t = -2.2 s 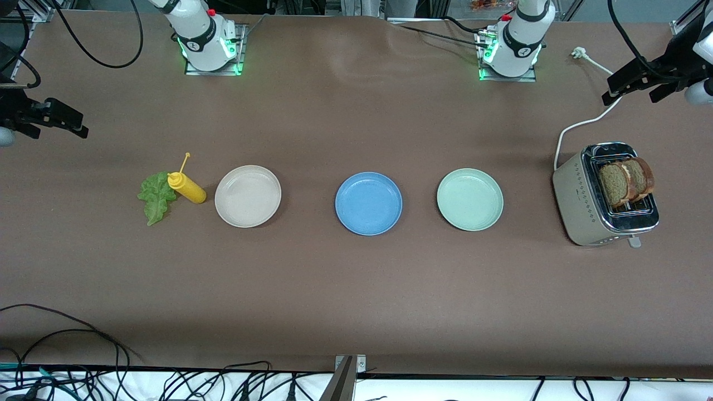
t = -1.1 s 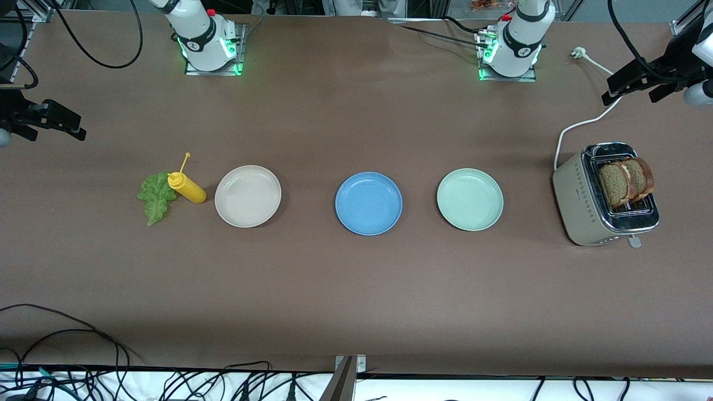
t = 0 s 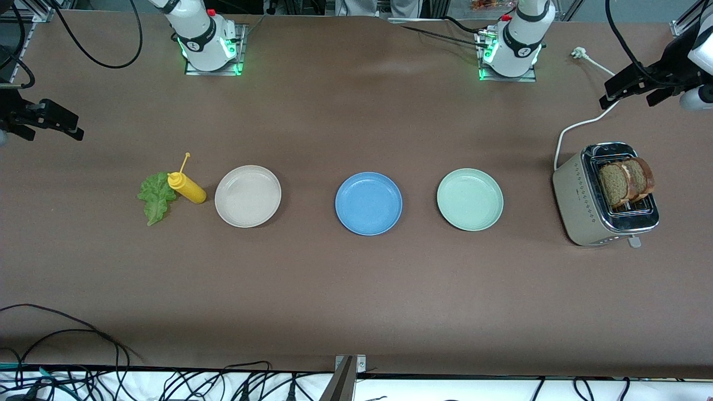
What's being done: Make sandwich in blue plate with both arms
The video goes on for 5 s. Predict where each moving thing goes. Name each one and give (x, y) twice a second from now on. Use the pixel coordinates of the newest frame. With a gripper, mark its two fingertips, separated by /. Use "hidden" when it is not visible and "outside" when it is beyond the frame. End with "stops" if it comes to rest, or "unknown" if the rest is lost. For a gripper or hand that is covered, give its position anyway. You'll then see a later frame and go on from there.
robot's left gripper: (603, 104)/(647, 102) (603, 105)/(646, 102) (603, 105)/(647, 102) (603, 105)/(646, 102) (603, 105)/(646, 102) (603, 105)/(646, 102) (603, 105)/(646, 103) (604, 107)/(647, 105) (605, 132)/(646, 127) (597, 167)/(633, 160) (594, 176)/(630, 170)

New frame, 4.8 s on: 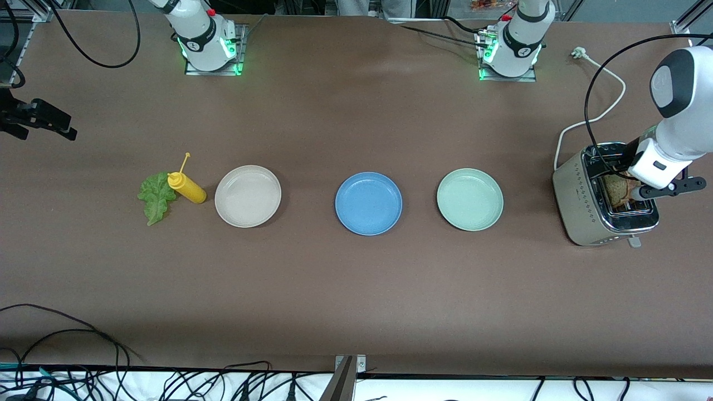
bread slice: (617, 184) (617, 184) (617, 184) (617, 183) (619, 181) (617, 178) (591, 174) (511, 179) (441, 187) (375, 194) (358, 203)
robot's left gripper: (591, 176)/(627, 169) (599, 174)/(635, 169) (597, 176)/(622, 173) (610, 175)/(622, 175) (619, 173)/(623, 173) (640, 159)/(643, 159) (611, 154)/(615, 155) (520, 163)/(523, 164) (442, 170)/(444, 171) (386, 181)/(388, 182) (366, 191)/(368, 192)

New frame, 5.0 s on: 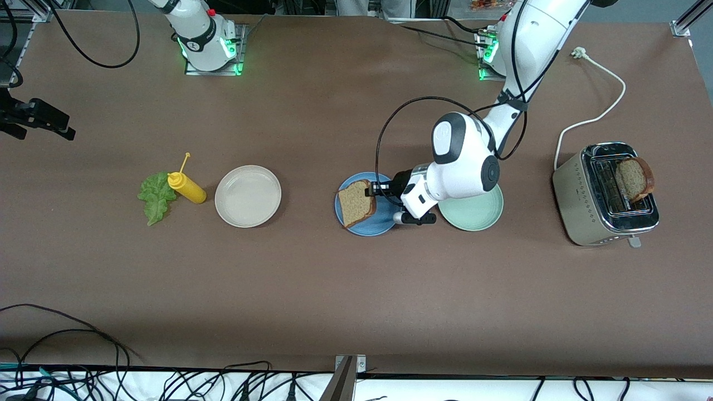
bread slice: (356, 204) (360, 207) (366, 209) (372, 210) stops
green lettuce leaf: (157, 197) (157, 197) (157, 197) (157, 197) (157, 197) (157, 197) (157, 197) (157, 197) (157, 197) (151, 192) (132, 177)
robot's left gripper: (366, 192)/(368, 192) (370, 196)/(372, 196) (376, 206)/(395, 206) (405, 227)/(427, 226) (451, 238)/(472, 239) (518, 229)/(548, 235) (575, 220)/(611, 230) (600, 202)/(637, 212) (606, 190)/(647, 198) (588, 182)/(630, 187) (589, 183)/(631, 188)
robot's right gripper: (25, 135)/(71, 136) (25, 135)/(71, 136) (26, 135)/(71, 136) (30, 136)/(75, 137) (47, 145)/(87, 148) (81, 178)/(113, 178) (109, 200)/(137, 194) (129, 207)/(153, 199) (147, 202)/(154, 200) (142, 197)/(144, 197) (121, 181)/(122, 180)

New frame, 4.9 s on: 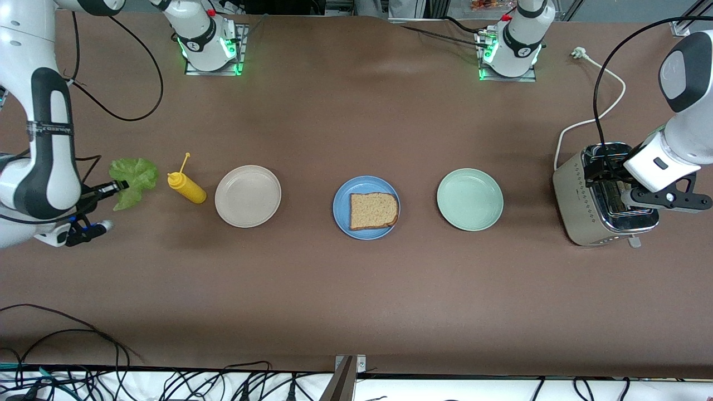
green lettuce leaf: (133, 180) (132, 151) (206, 152) (300, 178) (358, 196) (368, 201) (367, 206) stops
robot's left gripper: (589, 183)/(631, 188) (601, 183)/(645, 187) (601, 183)/(644, 187) (603, 184)/(646, 187) (612, 184)/(655, 186) (620, 185)/(662, 185) (630, 183)/(670, 184) (635, 177)/(672, 178) (632, 176)/(668, 176) stops
robot's right gripper: (123, 184)/(124, 184) (124, 155)/(125, 154) (189, 162)/(190, 162) (289, 184)/(291, 184) (349, 202)/(350, 202) (357, 205)/(369, 208) (331, 221)/(358, 223) (274, 224)/(307, 223) (196, 206)/(233, 199) (154, 199)/(189, 193) (133, 202)/(164, 197)

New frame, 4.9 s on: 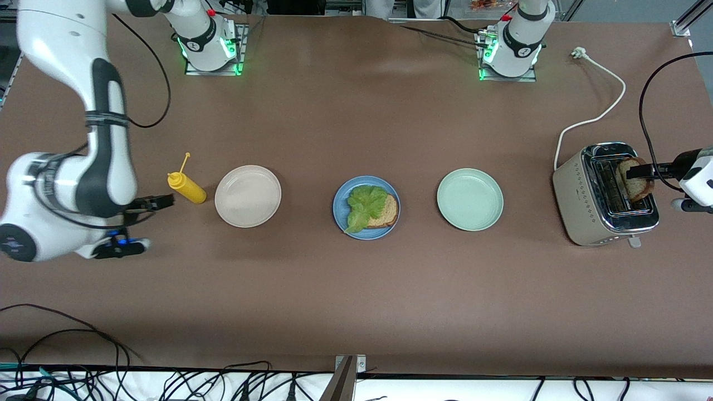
yellow mustard bottle: (187, 187) (187, 187) (187, 187) (187, 187) (187, 187) (187, 187) (188, 188) (190, 189) (191, 188) (210, 189) (252, 195)
robot's right gripper: (140, 201)/(172, 197) (102, 209)/(126, 191) (124, 212)/(129, 182) (153, 206)/(150, 176) (177, 197)/(172, 169) (187, 200)/(183, 172) (192, 199)/(191, 179) (196, 192)/(196, 187) (197, 190)/(196, 187) (214, 191)/(214, 188) (245, 193)/(246, 189)

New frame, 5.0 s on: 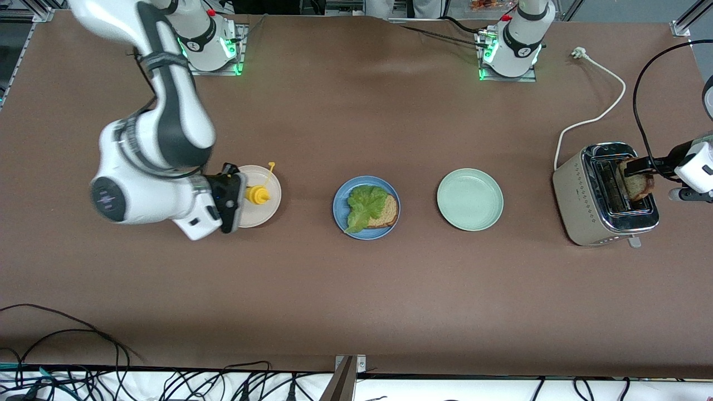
bread slice: (635, 179) (635, 179) (635, 179) (635, 179) (635, 179) (635, 179) (635, 179) (637, 179) (645, 176) (637, 167) (558, 171)
yellow mustard bottle: (255, 195) (265, 184) (285, 189) (304, 197) (315, 195) (306, 197) (280, 198) (264, 208) (240, 206) (203, 197) (187, 192)
robot's left gripper: (627, 173)/(663, 174) (628, 174)/(665, 175) (637, 171)/(675, 172) (636, 171)/(674, 172) (629, 170)/(666, 171) (622, 172)/(657, 172) (626, 172)/(647, 174) (637, 172)/(642, 173) (658, 165)/(662, 166) (668, 146)/(672, 146) (585, 155)/(588, 157)
robot's right gripper: (247, 192)/(247, 189) (272, 185)/(273, 182) (286, 195)/(286, 192) (308, 202)/(307, 200) (317, 201)/(315, 199) (308, 201)/(307, 198) (284, 205)/(285, 202) (265, 216)/(266, 212) (240, 208)/(240, 204) (203, 196)/(202, 193) (187, 189)/(186, 186)

